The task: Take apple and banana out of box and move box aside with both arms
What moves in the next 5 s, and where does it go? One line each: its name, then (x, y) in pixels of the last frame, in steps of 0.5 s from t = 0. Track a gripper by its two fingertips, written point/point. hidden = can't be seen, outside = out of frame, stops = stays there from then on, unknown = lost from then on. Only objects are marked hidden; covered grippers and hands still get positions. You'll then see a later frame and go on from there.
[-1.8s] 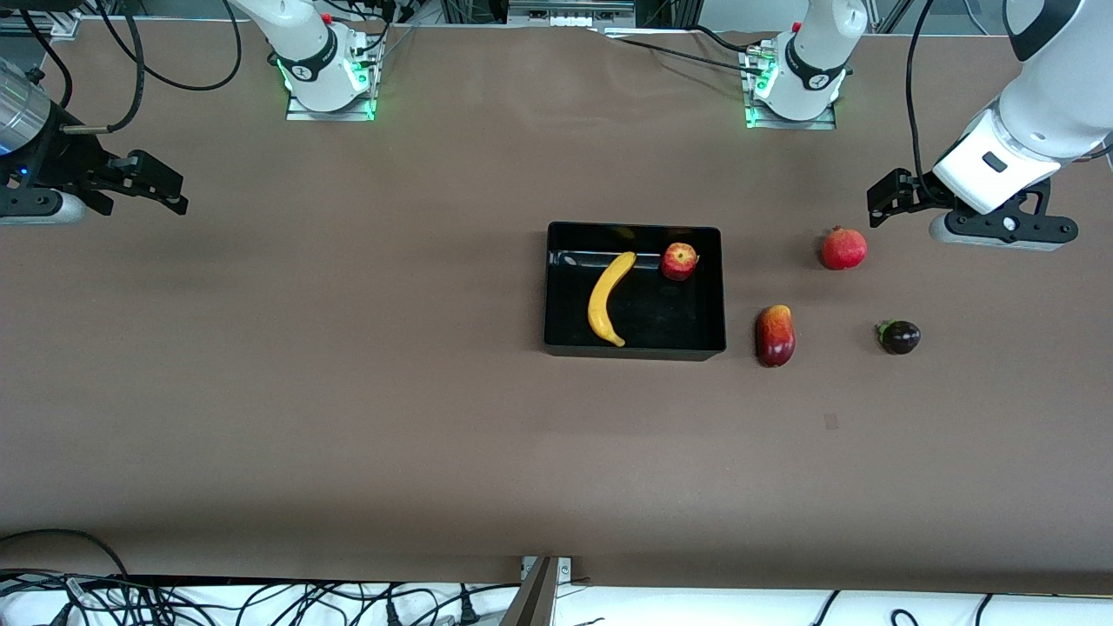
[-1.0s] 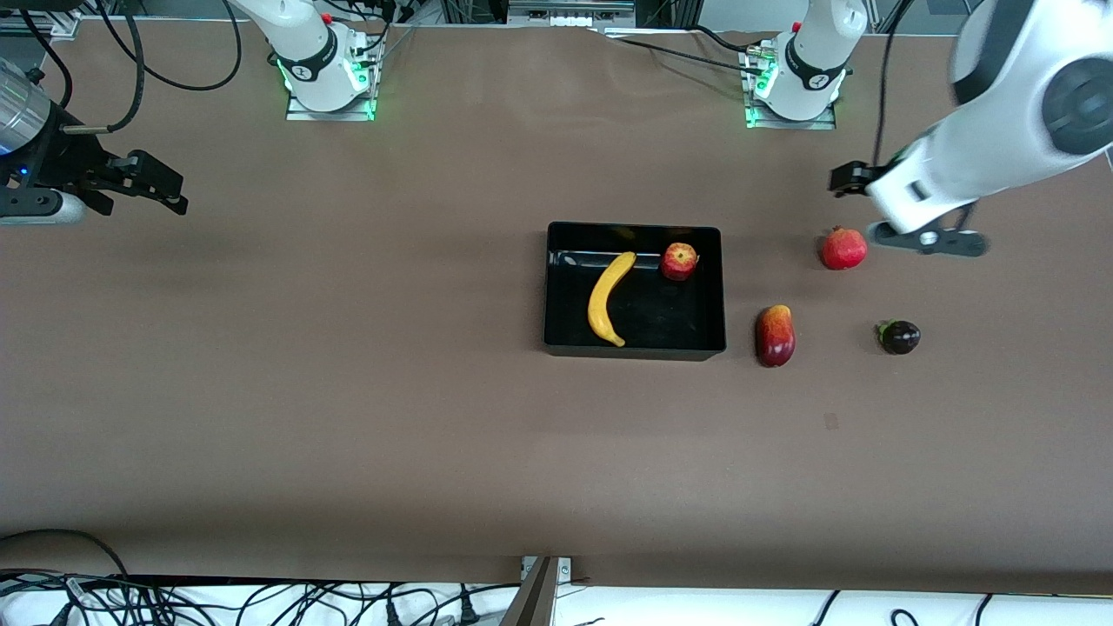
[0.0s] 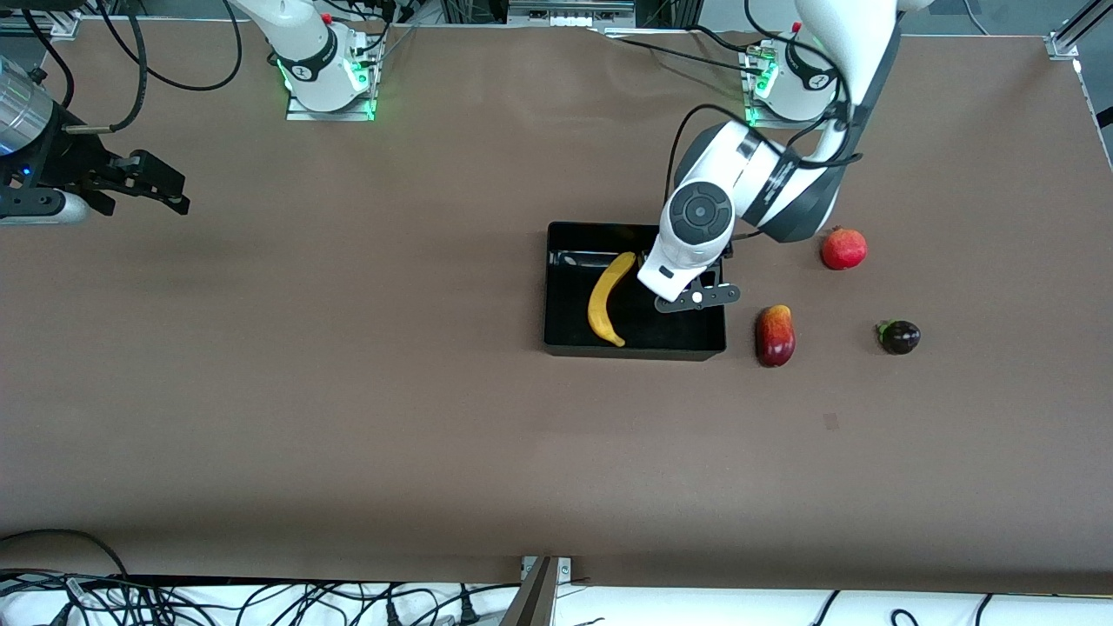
small red-yellow apple: hidden (678, 261) hidden hidden hidden hidden hidden hidden (790, 263) stops
robot's left gripper: (658, 267)/(706, 259) (651, 262)/(695, 253) (654, 263)/(696, 253) (658, 265)/(690, 258) (707, 255)/(746, 252) (779, 263)/(815, 267) (772, 257)/(808, 263) (769, 266)/(819, 277) (646, 258)/(696, 274) (592, 279)/(637, 284) (590, 277)/(634, 280)

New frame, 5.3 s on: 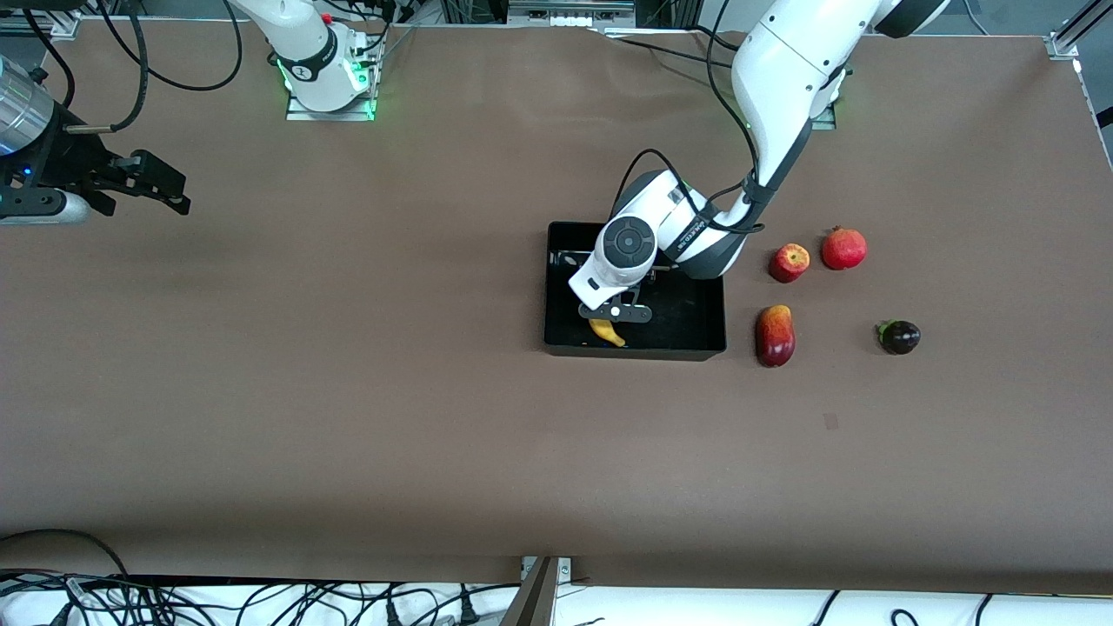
yellow banana: (607, 299) (622, 306) (665, 300) (764, 321) (842, 349) (831, 353) stops
robot's left gripper: (592, 277)/(633, 280) (603, 281)/(619, 282) (634, 270)/(652, 271) (763, 296)/(783, 301) (827, 326)/(845, 333) (820, 326)/(836, 333) (829, 327)/(872, 346) (853, 282)/(912, 305) (883, 274)/(952, 282) (875, 254)/(941, 259) (872, 254)/(938, 259)
robot's right gripper: (115, 210)/(184, 209) (115, 210)/(184, 209) (115, 210)/(184, 209) (116, 210)/(185, 209) (126, 212)/(195, 210) (167, 241)/(232, 238) (245, 245)/(307, 234) (400, 280)/(454, 276) (499, 279)/(547, 280) (529, 280)/(566, 282) (545, 288)/(547, 288)

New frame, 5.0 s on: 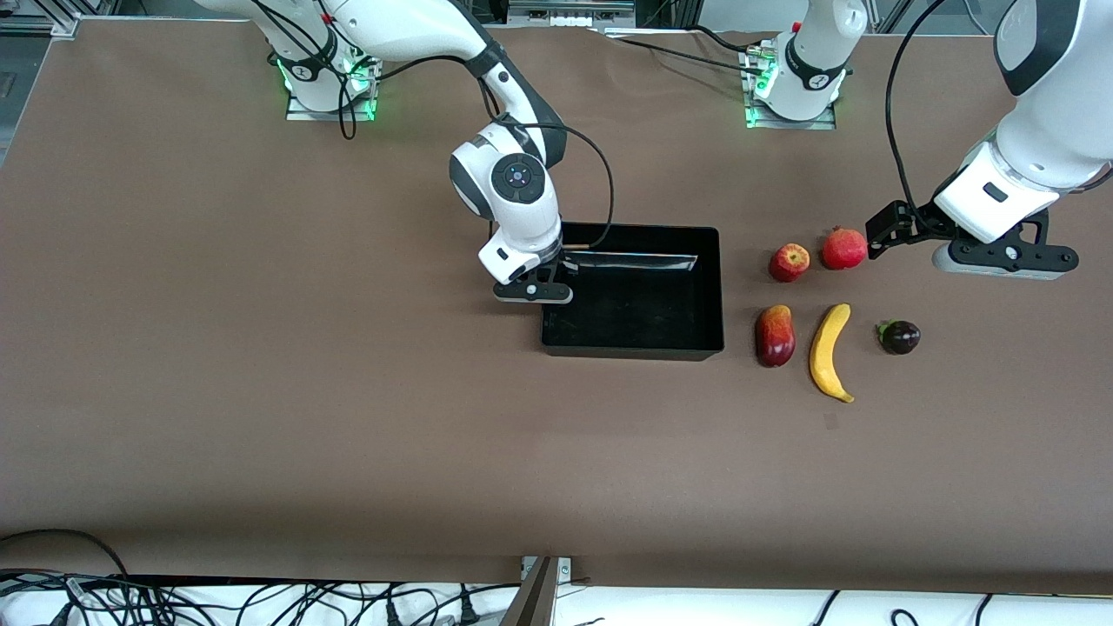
black rectangular box: (633, 290) (596, 305) (471, 314) (364, 307) (334, 307) stops
robot's right gripper: (543, 288)/(549, 288) (513, 298)/(515, 298) (381, 312)/(383, 312) (257, 317)/(259, 317) (250, 316)/(252, 316) (249, 319)/(252, 319) (238, 325)/(264, 322) (215, 311)/(267, 302) (172, 237)/(233, 226) (143, 236)/(208, 226) (142, 236)/(208, 226)

